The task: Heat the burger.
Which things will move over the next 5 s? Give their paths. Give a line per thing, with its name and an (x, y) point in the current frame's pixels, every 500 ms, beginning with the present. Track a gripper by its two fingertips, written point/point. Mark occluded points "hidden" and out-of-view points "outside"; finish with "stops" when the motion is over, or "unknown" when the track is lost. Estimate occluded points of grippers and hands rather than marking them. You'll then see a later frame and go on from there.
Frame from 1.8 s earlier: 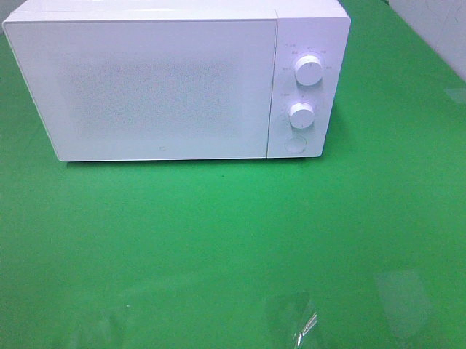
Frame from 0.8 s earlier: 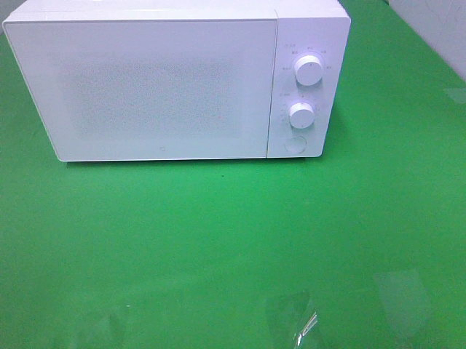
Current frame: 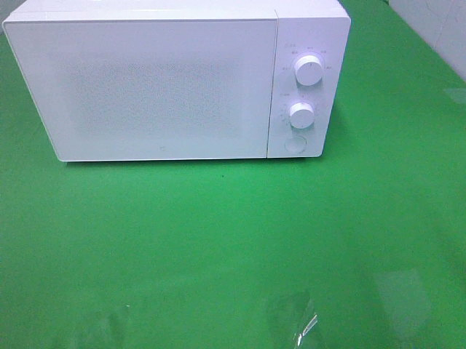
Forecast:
black robot gripper: outside (438, 73)/(443, 71) (400, 75)/(405, 73) (366, 104)/(371, 102) (333, 132)/(338, 132) (311, 138)/(316, 137) (297, 142)/(301, 142) (304, 146)/(308, 149) (299, 155)/(300, 160) (294, 152)/(295, 156) (297, 143)/(298, 148)

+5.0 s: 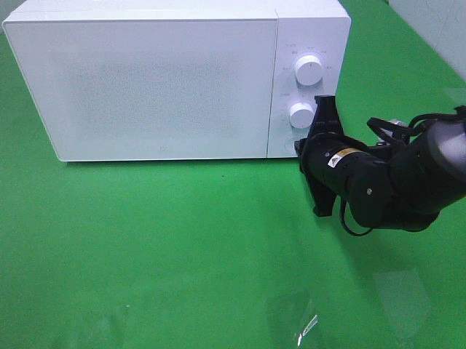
white microwave door: (150, 90) (150, 90) (150, 90) (150, 90) (122, 121) (95, 153) (88, 156) stops
black robot gripper: (297, 143)/(298, 148) (293, 140)/(293, 145) (293, 140)/(293, 145) (293, 140)/(293, 145) (292, 140)/(293, 145) (292, 140)/(293, 145) (292, 139)/(293, 144) (292, 141)/(293, 145) (285, 155)/(287, 159) (278, 168)/(280, 172) (279, 190)/(283, 195)

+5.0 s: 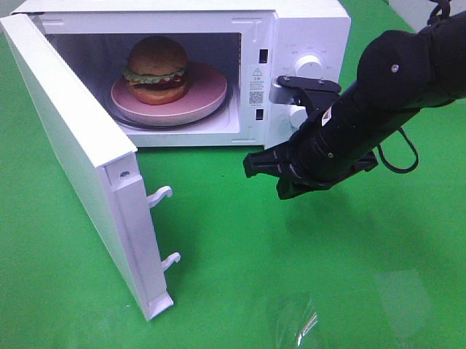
pink plate: (170, 93) (170, 93) (170, 93) (170, 93) (170, 93) (170, 93) (170, 93) (170, 93) (172, 94) (174, 95) (178, 100)
burger with lettuce: (157, 71) (157, 71) (157, 71) (157, 71) (157, 71) (157, 71) (157, 71) (157, 71) (160, 71) (163, 71) (164, 76)
black robot gripper: (279, 190)/(283, 195) (288, 198)/(296, 206) (296, 142)/(300, 175) (274, 111)/(280, 152) (243, 91)/(250, 135) (208, 95)/(214, 135) (195, 100)/(200, 138) (186, 103)/(190, 137) (185, 108)/(188, 130) (184, 112)/(186, 123) (188, 116)/(190, 125)

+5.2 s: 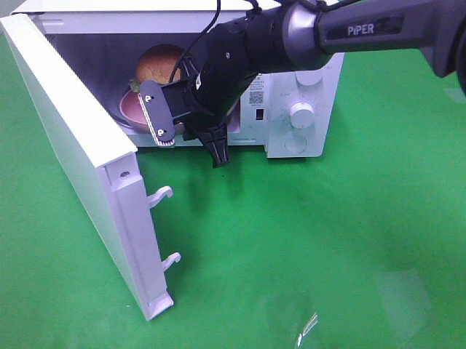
pink plate: (179, 103) (178, 103) (182, 115) (196, 127) (224, 138) (275, 142) (325, 150) (393, 140) (453, 142) (465, 141) (465, 150)
burger with lettuce: (165, 79) (159, 79) (159, 93) (170, 104) (199, 111) (249, 109) (296, 111) (368, 95) (428, 97) (465, 99) (465, 104)
black robot gripper: (191, 119)/(193, 127) (198, 116)/(201, 125) (212, 127)/(215, 135) (235, 137)/(238, 146) (271, 148)/(274, 157) (331, 153)/(334, 163) (394, 160)/(397, 170) (465, 149)/(465, 160) (465, 153)/(465, 164) outside outside

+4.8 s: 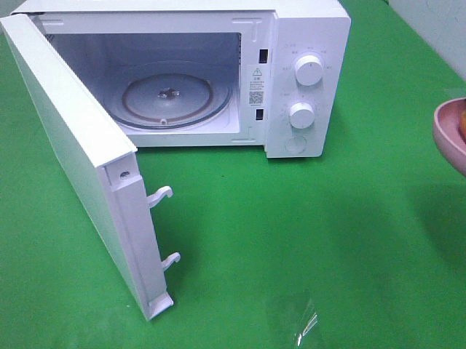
pink plate: (465, 150) hidden hidden hidden hidden hidden (465, 233) (465, 235) (465, 240) (465, 247) (465, 250)
burger with lettuce: (465, 104) hidden hidden hidden hidden hidden hidden hidden (465, 208) (465, 215) (465, 218)
black robot gripper: outside outside outside (465, 198)/(465, 207) (465, 209)/(465, 219) (465, 217)/(465, 226) (465, 224)/(463, 233) (446, 226)/(442, 235) (433, 231)/(428, 239) (424, 235)/(420, 244) (415, 230)/(394, 243)

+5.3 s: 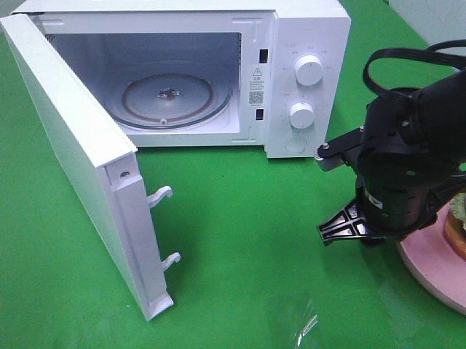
black robot gripper: (409, 227)/(374, 242) (379, 217)/(352, 238) (399, 242)/(366, 243) outside outside outside outside outside outside outside outside

